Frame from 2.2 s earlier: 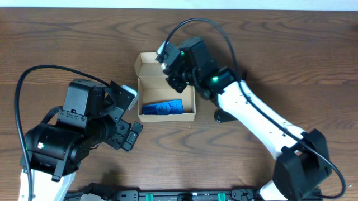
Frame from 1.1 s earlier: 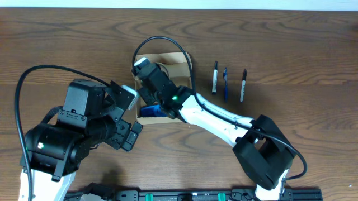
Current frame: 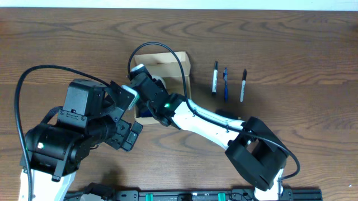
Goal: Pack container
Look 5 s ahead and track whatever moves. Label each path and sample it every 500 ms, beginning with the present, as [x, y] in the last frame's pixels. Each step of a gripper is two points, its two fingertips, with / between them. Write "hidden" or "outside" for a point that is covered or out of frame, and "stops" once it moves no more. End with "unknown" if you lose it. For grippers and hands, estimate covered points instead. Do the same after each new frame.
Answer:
white tape roll: [154, 85] hidden hidden [154, 86] [157, 87] [160, 87] [163, 87] stops
robot's right gripper: [137, 92]/[147, 86] [137, 95]/[151, 86] [148, 79]/[165, 69] [197, 69]/[216, 63] [220, 68]/[241, 64] [227, 77]/[251, 71] [219, 110]/[242, 96] [211, 123]/[228, 107] [212, 126]/[228, 108] [214, 123]/[229, 104] [214, 124]/[229, 106]

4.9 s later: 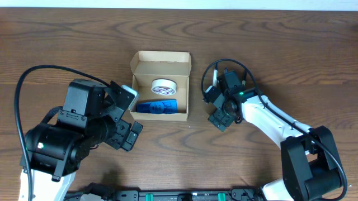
black correction tape dispenser: hidden hidden hidden hidden hidden [226, 116] [215, 82] [185, 80] [176, 89] [177, 96] [178, 98]
robot's right gripper: [214, 123]/[229, 105] [213, 123]/[226, 107] [215, 122]/[228, 107] [216, 122]/[226, 110] [217, 119]/[224, 112] [216, 116]/[224, 110] [204, 77]/[215, 73] [173, 73]/[185, 72] [170, 77]/[182, 79] [171, 84]/[182, 87] [173, 86]/[184, 89]

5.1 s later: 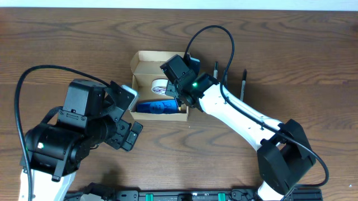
open cardboard box: [161, 86] [161, 86] [161, 86] [161, 86] [161, 86] [161, 86] [169, 87] stops
blue rectangular eraser: [157, 107] [157, 107] [157, 107] [157, 107] [157, 107] [157, 107] [166, 108] stops
black correction tape dispenser: [178, 99] [178, 99] [179, 100] [179, 101] [180, 102] [181, 102] [189, 100] stops
robot's right gripper: [173, 86]/[184, 89] [172, 86]/[184, 89] [171, 85]/[185, 89] [172, 80]/[187, 84] [179, 89]/[196, 92] [184, 95]/[201, 98] [196, 93]/[212, 97] [193, 82]/[220, 87] [215, 68]/[244, 66] [208, 66]/[233, 65] [204, 71]/[223, 72]

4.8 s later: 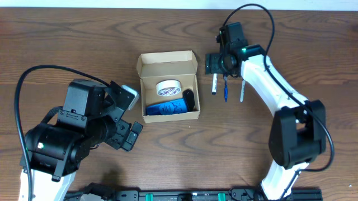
white marker with black cap: [215, 78] [215, 78] [215, 78] [214, 78] [214, 69] [214, 59] [208, 62] [194, 83] [186, 89] hidden hidden
robot's right gripper: [206, 66]/[225, 67] [204, 74]/[221, 75] [205, 79]/[220, 80] [209, 80]/[216, 80] [212, 82]/[215, 82] [220, 58]/[222, 58] [195, 65]/[197, 65] [187, 90]/[190, 90] [188, 91]/[190, 90] [177, 91]/[178, 89] [173, 103]/[173, 101]

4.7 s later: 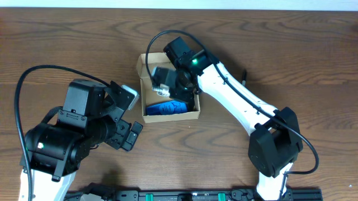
robot's right gripper: [174, 96]/[174, 94] [172, 103]/[172, 101] [175, 107]/[175, 105] [174, 108]/[174, 106] [172, 111]/[171, 103] [172, 110]/[172, 100] [196, 72]/[206, 58] [219, 65]/[234, 63] [221, 75]/[235, 76] [220, 77]/[232, 78] [220, 79]/[230, 79]

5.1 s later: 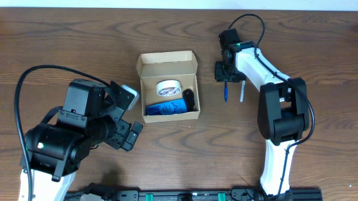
blue pen: [225, 84] [222, 69] [218, 54] [203, 55] [177, 78] [172, 89] [167, 99] stops
robot's right gripper: [221, 78]/[229, 79] [225, 79]/[225, 79] [226, 60]/[226, 59] [186, 50]/[187, 50] [169, 80]/[169, 80] [160, 97]/[160, 97] [161, 109]/[159, 94] [166, 94]/[168, 80] [239, 54]/[254, 44] [242, 72]/[259, 73] [236, 80]/[252, 84]

